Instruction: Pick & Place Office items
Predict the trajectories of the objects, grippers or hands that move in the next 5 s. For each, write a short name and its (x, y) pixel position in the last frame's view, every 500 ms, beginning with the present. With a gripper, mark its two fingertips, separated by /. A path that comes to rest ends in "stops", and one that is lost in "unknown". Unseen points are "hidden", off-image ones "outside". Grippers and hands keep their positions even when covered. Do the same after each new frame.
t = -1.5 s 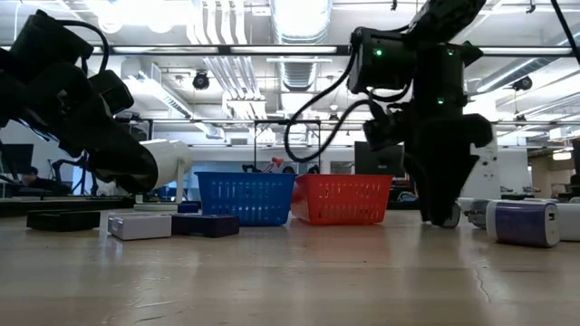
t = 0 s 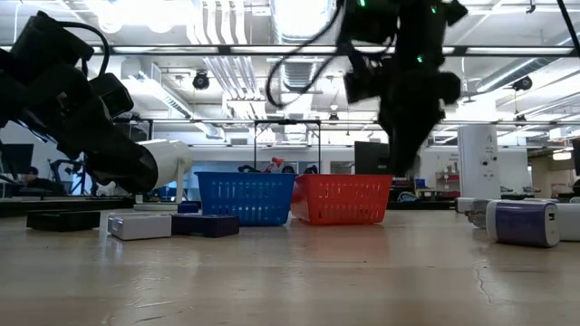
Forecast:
white and blue USB charger: (399, 165) (364, 167) (330, 169) (323, 179) (333, 191) hidden hidden hidden hidden hidden hidden
robot's left gripper: (151, 176)/(140, 158) (151, 176)/(140, 158) (151, 176)/(140, 158) (151, 176)/(141, 157) (151, 176)/(141, 157) (151, 176)/(141, 158) (151, 176)/(140, 158) (164, 151)/(152, 131) (156, 90)/(147, 69) (94, 131)/(78, 108) (61, 166)/(28, 157)
robot's right gripper: (398, 172)/(395, 172) (331, 120)/(332, 121) (314, 154)/(317, 154) (322, 174)/(325, 173) (328, 185)/(331, 184) (330, 167)/(332, 168) (388, 141)/(387, 147) (415, 193)/(405, 195) (416, 200)/(406, 203) (411, 199)/(401, 202) (408, 195)/(398, 200)

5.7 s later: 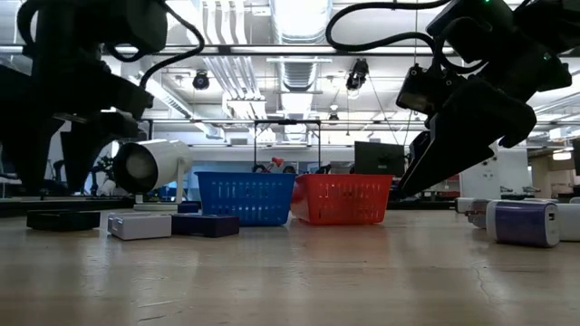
black power bank: (63, 220) (63, 220) (63, 220) (63, 220) (64, 220) (66, 220) (67, 220) (128, 166) (189, 85) (220, 82) (228, 132)
robot's left gripper: (77, 191)/(35, 192) (81, 201)/(35, 204) (88, 206)/(42, 210) (91, 207)/(45, 211) (85, 219)/(35, 223) (77, 228)/(23, 232) (70, 229)/(39, 232) (129, 190)/(109, 194) (213, 69)/(209, 65) (222, 105)/(222, 102) (230, 147)/(229, 144)
robot's right gripper: (405, 193)/(396, 198) (404, 191)/(395, 197) (402, 190)/(394, 195) (401, 189)/(393, 195) (401, 188)/(393, 194) (398, 184)/(389, 191) (398, 184)/(389, 191) (400, 187)/(390, 192) (415, 203)/(404, 205) stops

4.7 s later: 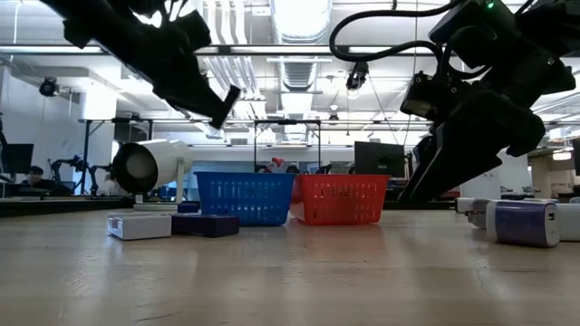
black power bank: (225, 107) (230, 149) hidden hidden hidden hidden hidden hidden hidden hidden hidden
robot's left gripper: (228, 117)/(228, 113) (229, 165)/(226, 164) (232, 165)/(228, 161) (225, 152)/(219, 141) (157, 125)/(135, 107) (101, 180)/(70, 178) (98, 188)/(71, 184) (95, 188)/(66, 184) stops
robot's right gripper: (414, 202)/(403, 204) (412, 201)/(402, 203) (411, 200)/(401, 203) (413, 201)/(403, 204) (452, 156)/(437, 164) (504, 106)/(482, 123) (538, 179)/(504, 178) (512, 182)/(483, 181) (512, 190)/(483, 186) (514, 203)/(484, 198) (516, 224)/(485, 216)

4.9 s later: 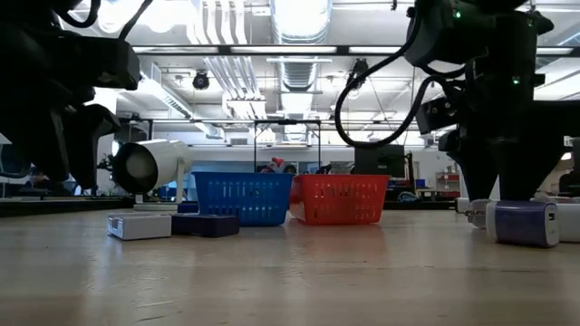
red and white USB charger: (488, 214) (488, 214) (489, 214) (449, 203) (394, 124) (359, 107) (349, 128) (349, 131) (339, 139) (310, 169) hidden
robot's left gripper: (92, 187)/(63, 181) (92, 187)/(63, 181) (91, 187)/(62, 181) (90, 188)/(61, 182) (93, 188)/(67, 183) (189, 124)/(187, 126) (208, 93)/(214, 97) (213, 91)/(220, 94) stops
robot's right gripper: (511, 219)/(481, 212) (514, 228)/(484, 220) (511, 227)/(495, 224) (459, 215)/(450, 211) (395, 132)/(393, 132) (355, 117)/(355, 118) (344, 136)/(346, 135) (345, 140)/(346, 138) (341, 142)/(342, 142) (301, 188)/(303, 184) (298, 174)/(302, 168)

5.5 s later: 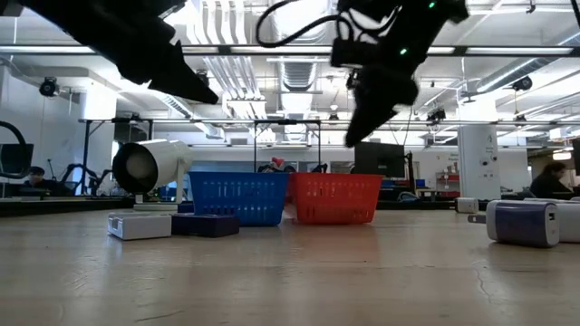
robot's left gripper: (212, 97)/(218, 100) (180, 91)/(178, 87) (125, 131)/(117, 129) (113, 143)/(103, 144) (118, 141)/(110, 141) (126, 139)/(123, 141) (141, 132)/(142, 134) (139, 133)/(139, 135) stops
robot's right gripper: (349, 145)/(348, 141) (406, 129)/(402, 128) (430, 161)/(423, 159) (422, 161)/(415, 158) (372, 150)/(372, 144) (363, 139)/(364, 141) (351, 170)/(348, 172) (340, 167)/(337, 169) (336, 182)/(333, 183) (332, 178)/(332, 178) (330, 178)/(330, 178)

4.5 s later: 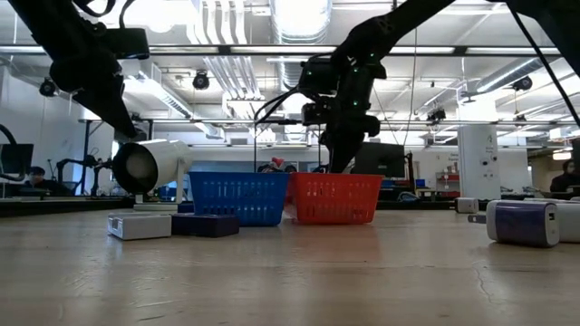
red plastic basket: (332, 197) (332, 197) (335, 179) (340, 191) (343, 198) stops
robot's right gripper: (332, 178)/(332, 178) (330, 178)/(330, 178) (336, 184)/(336, 184) (330, 183)/(330, 183) (326, 180)/(326, 180) (320, 178)/(316, 179) (324, 193)/(320, 194) (326, 216)/(322, 217) (324, 213)/(322, 213) (317, 165)/(315, 165) (326, 120)/(323, 124)

